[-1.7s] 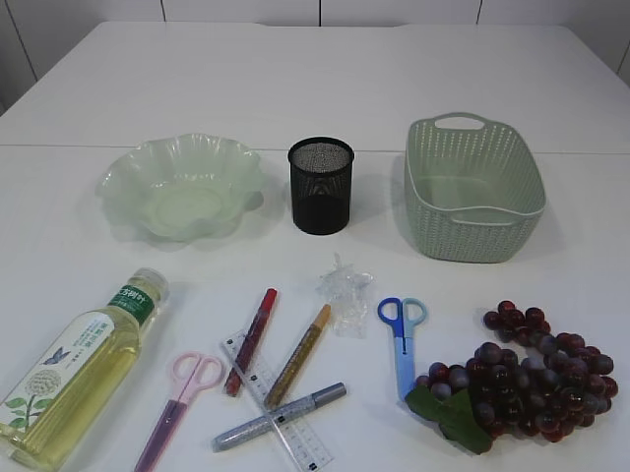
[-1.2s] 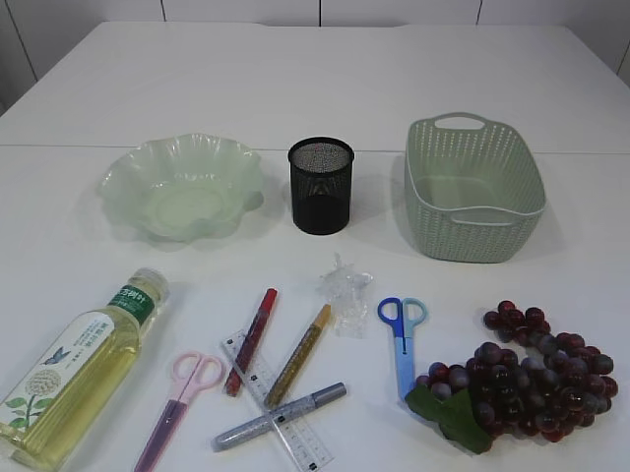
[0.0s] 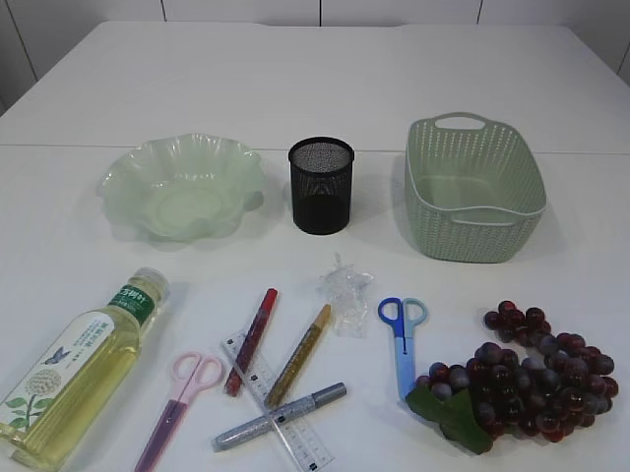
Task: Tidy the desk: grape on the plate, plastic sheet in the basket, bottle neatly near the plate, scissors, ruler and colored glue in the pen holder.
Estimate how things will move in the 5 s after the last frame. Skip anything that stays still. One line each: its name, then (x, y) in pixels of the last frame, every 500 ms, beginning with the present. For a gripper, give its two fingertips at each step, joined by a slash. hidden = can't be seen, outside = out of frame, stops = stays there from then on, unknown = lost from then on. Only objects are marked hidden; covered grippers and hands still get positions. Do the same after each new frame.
robot's right gripper: outside outside outside (574, 305)/outside (546, 330)/(607, 334) (542, 345)/(601, 345) (543, 359)/(599, 357) (540, 363)/(596, 361) (539, 366)/(595, 364) (547, 370)/(589, 368) (557, 365)/(575, 364)

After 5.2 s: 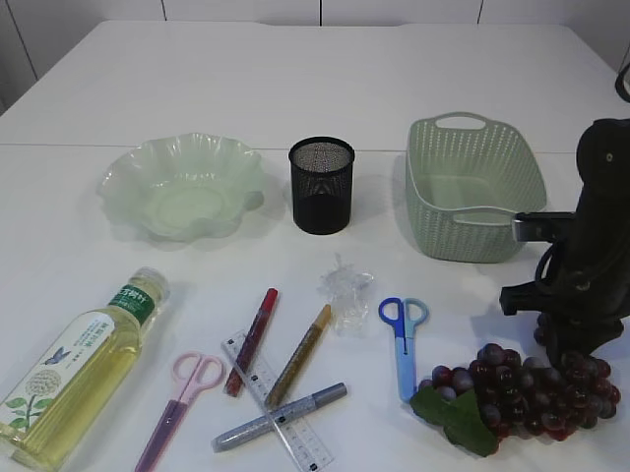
bunch of purple grapes: (524, 394) (526, 394) (538, 388) (561, 362) (567, 280) (518, 229) (441, 210) (382, 207) (346, 209) (331, 207) (323, 206)
robot's left gripper: outside outside outside outside outside outside outside outside (32, 208)/(56, 238) (111, 183)/(127, 212) (207, 171)/(228, 219)
robot's right gripper: (557, 363)/(569, 363) (560, 360)/(571, 360) (567, 322)/(578, 322) (574, 274)/(585, 274) (560, 208)/(571, 208) (511, 131)/(520, 133) (442, 76)/(448, 80) (346, 76)/(353, 80) (314, 63)/(322, 68) (302, 57)/(310, 63) (299, 55)/(308, 61)

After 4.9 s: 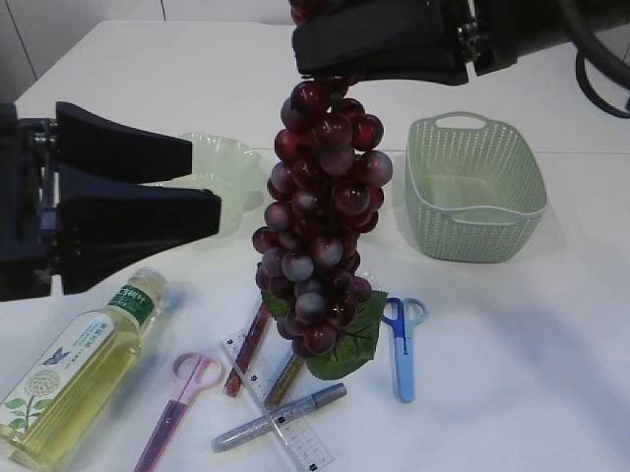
bunch of purple grapes: (323, 206) (323, 203) (341, 194) (328, 192) (331, 201) (347, 212) (348, 213) (346, 213) (346, 215) (346, 213) (311, 201)
robot's left gripper: (191, 162)/(211, 208) (255, 203)/(276, 248) (288, 160)/(304, 207) (325, 157)/(344, 206) (357, 174)/(372, 211) (361, 185)/(366, 197) (361, 186)/(366, 197) (361, 186)/(366, 197) (361, 190)/(365, 201) (356, 174)/(361, 186) (330, 170)/(337, 179)
robot's right gripper: (300, 54)/(308, 61) (295, 45)/(303, 52) (292, 38)/(300, 46) (290, 30)/(298, 39) (289, 29)/(297, 38) (288, 27)/(296, 36) (288, 27)/(296, 35) (284, 22)/(301, 37) (278, 24)/(321, 54) (308, 34)/(357, 50) (338, 65)/(389, 69)

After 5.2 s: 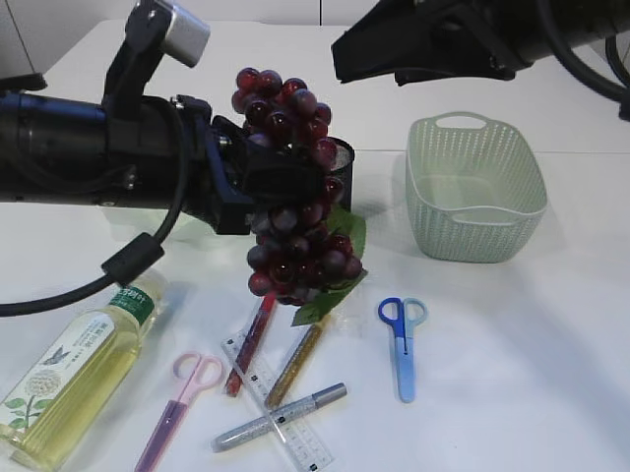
bunch of purple grapes: (296, 198) (200, 178) (157, 128) (116, 81) (143, 97) (157, 125) (171, 151) (188, 170) (194, 177) stops
robot's left gripper: (311, 169)/(320, 176) (213, 157)/(225, 160) (156, 119)/(170, 121) (102, 21)/(117, 21) (141, 60)/(154, 60) (151, 107)/(164, 107) (168, 117)/(181, 118) (164, 127)/(199, 125) (158, 117)/(195, 112) (225, 91)/(256, 87) (229, 181)/(254, 189)
robot's right gripper: (338, 66)/(389, 69) (357, 87)/(408, 85) (393, 132)/(444, 120) (416, 147)/(468, 133) (420, 161)/(473, 149) (420, 162)/(473, 151) (420, 161)/(473, 150) (420, 161)/(473, 150) (420, 161)/(473, 150) (424, 167)/(478, 155) (432, 186)/(487, 176)

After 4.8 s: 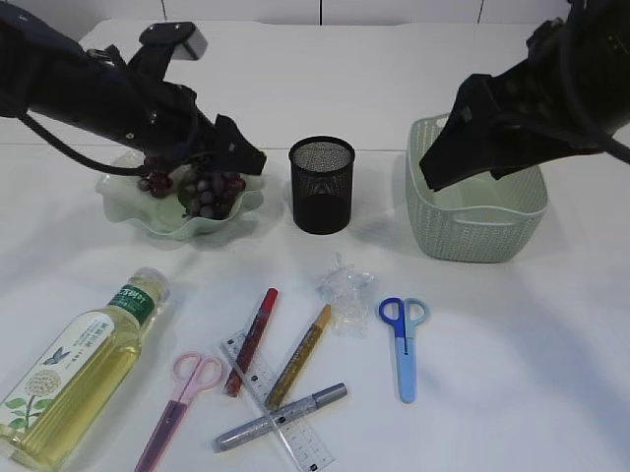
robot's left gripper: (240, 153)/(267, 159) (190, 181)/(216, 191) (111, 207)/(151, 208) (54, 174)/(104, 168) outside outside outside outside stops
robot's right gripper: (429, 177)/(483, 166) (447, 215)/(502, 202) (491, 248)/(555, 238) (496, 244)/(561, 236) (412, 264)/(470, 260) (334, 217)/(386, 213) (318, 255)/(365, 242) (325, 285)/(368, 270) (325, 296)/(368, 280) (321, 286)/(363, 272) (325, 283)/(357, 272)

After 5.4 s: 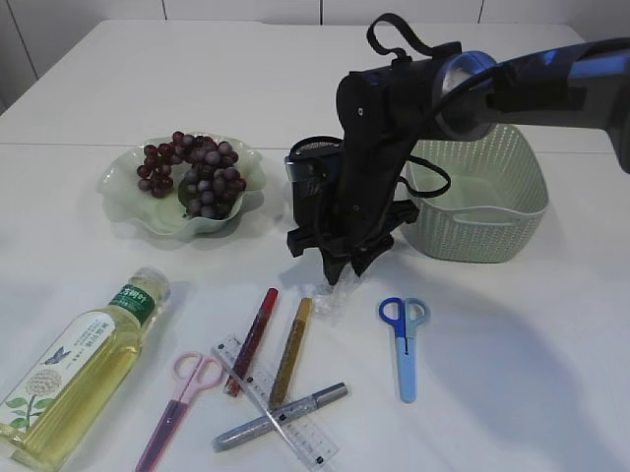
crumpled clear plastic sheet: (336, 286) (337, 283) (343, 276) (337, 244) (332, 193) (375, 167) (436, 152) (488, 140) (476, 163) (465, 185) (467, 187)
robot's right gripper: (329, 278)/(352, 270) (343, 273)/(344, 272) (351, 268)/(352, 268) (339, 235)/(340, 234) (327, 180)/(328, 179) (416, 105)/(417, 104) (504, 84)/(506, 84) (498, 120)/(499, 120) (476, 123)/(514, 123) (483, 105)/(527, 105) (559, 116)/(615, 117)

